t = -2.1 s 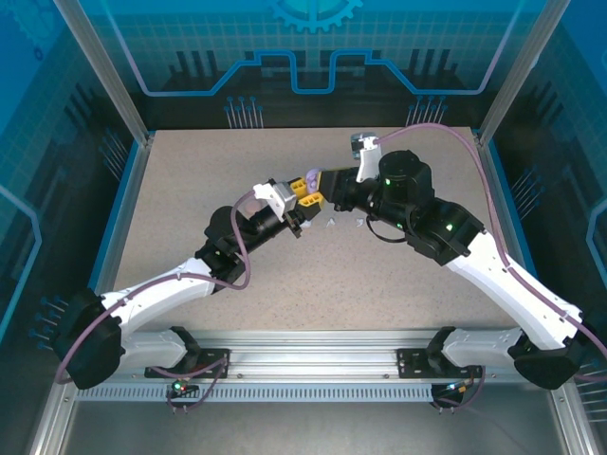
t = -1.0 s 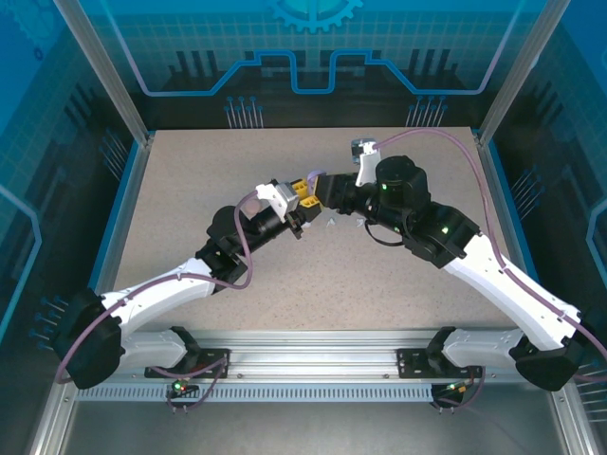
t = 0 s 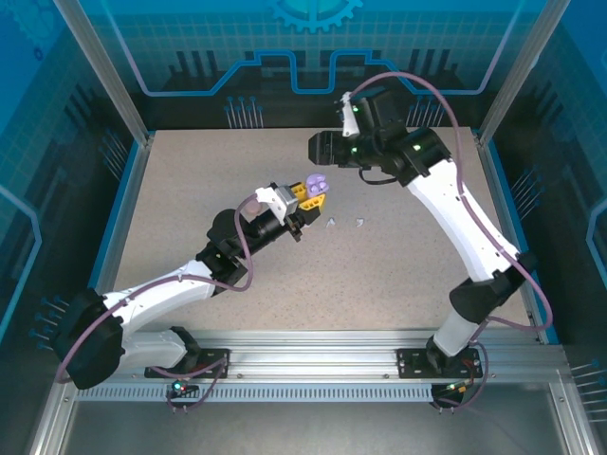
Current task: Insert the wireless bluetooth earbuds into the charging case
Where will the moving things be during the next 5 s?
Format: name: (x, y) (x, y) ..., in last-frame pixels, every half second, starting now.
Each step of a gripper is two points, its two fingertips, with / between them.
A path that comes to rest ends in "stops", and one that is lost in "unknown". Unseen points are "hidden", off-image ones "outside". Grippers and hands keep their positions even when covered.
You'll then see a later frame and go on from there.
purple charging case: (317, 185) (319, 192) (306, 201) (268, 222) hidden (249, 236) (249, 236) (249, 236) (249, 236) (249, 236) hidden
robot's left gripper: (318, 188)/(323, 194) (320, 191)/(325, 197) (310, 197)/(315, 201) (262, 226)/(267, 225) (253, 241)/(260, 237) (222, 236)/(247, 220) (214, 211)/(238, 193) (215, 206)/(239, 187) (217, 205)/(240, 186) (225, 211)/(246, 193) (250, 243)/(268, 226)
robot's right gripper: (313, 150)/(336, 150) (319, 172)/(338, 171) (351, 183)/(374, 187) (339, 212)/(363, 218) (333, 224)/(357, 228) (311, 217)/(337, 220) (293, 208)/(320, 212) (289, 218)/(313, 221) (290, 220)/(311, 223) (294, 225)/(311, 226) (296, 223)/(312, 229)

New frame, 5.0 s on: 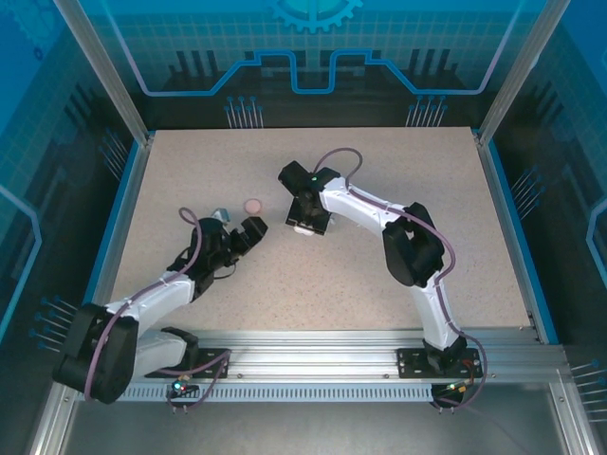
white charging case: (304, 227) (302, 222) (300, 224) (298, 221) (297, 219) (296, 217) (296, 215) (297, 212) stops
robot's left gripper: (246, 242)/(264, 225) (272, 245)/(289, 233) (283, 231)/(295, 223) (292, 223)/(300, 217) (296, 219)/(299, 217) (288, 212)/(291, 210) (293, 209)/(296, 209) stops
robot's right gripper: (297, 225)/(313, 230) (296, 216)/(310, 227) (293, 217)/(307, 228) (292, 215)/(305, 226) (292, 213)/(305, 225) (314, 173)/(333, 189) (314, 207)/(330, 209) (304, 216)/(318, 214) (319, 213)/(331, 215) (315, 214)/(324, 214) (306, 215)/(314, 215)

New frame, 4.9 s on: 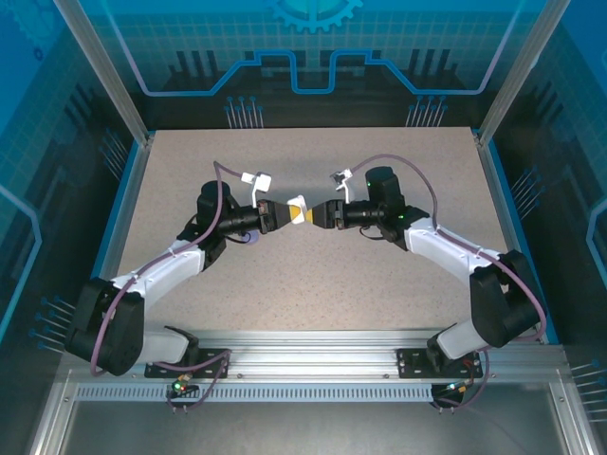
white charging case: (297, 209) (297, 209) (299, 205) (304, 201) (308, 210) (310, 213) (309, 211) (305, 209) (297, 205) (289, 202) (280, 188)
robot's left gripper: (296, 209)/(298, 210) (297, 209)/(299, 210) (292, 209)/(302, 212) (289, 188)/(305, 199) (293, 202)/(304, 206) (300, 208)/(307, 209) (305, 213)/(309, 213) (307, 214)/(309, 214) (305, 215)/(307, 216) (291, 207)/(294, 209) (277, 173)/(283, 175)
robot's right gripper: (307, 216)/(315, 215) (303, 212)/(307, 212) (305, 209)/(305, 209) (316, 204)/(316, 204) (322, 210)/(322, 210) (318, 213)/(318, 213) (316, 210)/(316, 210) (316, 211)/(316, 211) (320, 204)/(327, 199) (336, 211)/(351, 212) (329, 219)/(345, 227)

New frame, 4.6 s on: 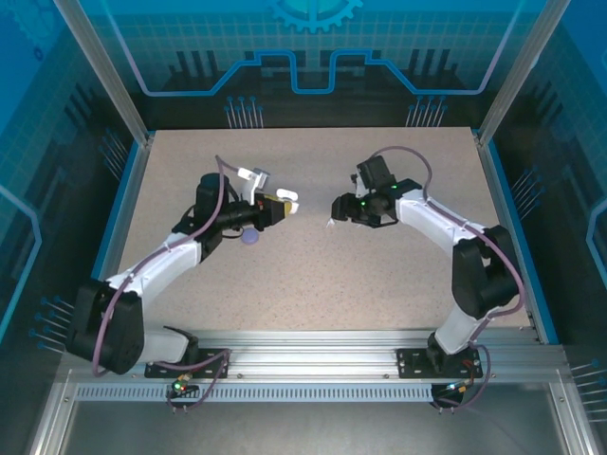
white charging case: (287, 201) (278, 185) (269, 169) (266, 165) (266, 166) (266, 168) (268, 169) stops
white earbud: (330, 223) hidden hidden hidden hidden hidden hidden hidden hidden hidden (328, 245)
robot's left gripper: (286, 204)/(290, 206) (275, 170)/(281, 172) (265, 168)/(271, 169) (265, 169)/(271, 171) (265, 170)/(271, 172) (265, 172)/(271, 173) (268, 173)/(274, 175) stops
robot's right gripper: (336, 214)/(352, 218) (329, 220)/(345, 228) (328, 218)/(342, 226) (326, 219)/(339, 227) (327, 221)/(337, 228) (328, 222)/(336, 227) (328, 221)/(335, 225) (327, 217)/(333, 219) (325, 208)/(332, 210) (326, 240)/(332, 240) (324, 242)/(334, 243)

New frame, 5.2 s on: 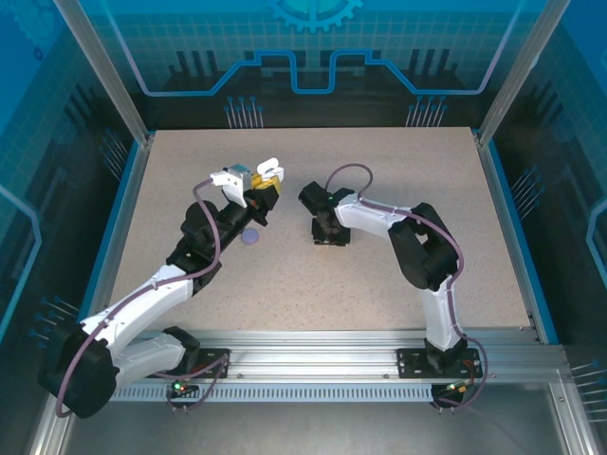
white charging case: (270, 172) (271, 172) (271, 172) (272, 173) (272, 173) (278, 171) (296, 168) (307, 158) (309, 152) stops
white earbud: (328, 245) (328, 245) (328, 245) (328, 245) (329, 241) hidden hidden (319, 156) (313, 155) hidden hidden
robot's left gripper: (270, 176)/(276, 178) (270, 176)/(276, 178) (271, 176)/(277, 179) (271, 176)/(277, 179) (271, 176)/(278, 179) (277, 174)/(284, 178) (294, 172)/(300, 178) (307, 158)/(314, 163) stops
robot's right gripper: (324, 240)/(335, 241) (325, 239)/(337, 240) (325, 239)/(335, 240) (326, 239)/(332, 240) (328, 234)/(334, 235) (330, 186)/(337, 188) (332, 142)/(339, 143) (324, 144)/(330, 143) (316, 140)/(322, 139) (311, 143)/(316, 142) (312, 147)/(317, 147)

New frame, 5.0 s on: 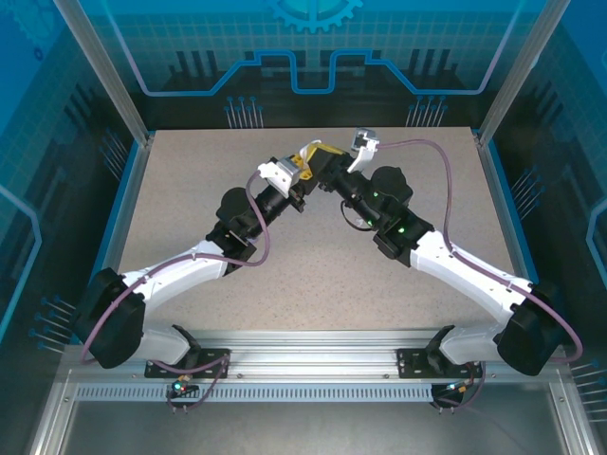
white charging case: (311, 155) (310, 155) (310, 155) (307, 155) (300, 154) (293, 154) (291, 156) stops
robot's left gripper: (311, 158)/(317, 163) (311, 157)/(317, 162) (308, 156)/(315, 161) (309, 158)/(315, 163) (308, 155)/(315, 160) (293, 157)/(300, 162) (290, 163)/(297, 168) stops
robot's right gripper: (312, 147)/(317, 147) (314, 150)/(319, 150) (310, 150)/(314, 150) (307, 151)/(316, 152) (324, 148)/(343, 152) (366, 175)/(388, 184) (356, 211)/(374, 216) (354, 217)/(367, 221) (355, 219)/(366, 222) (355, 219)/(364, 221) (359, 222)/(366, 223)

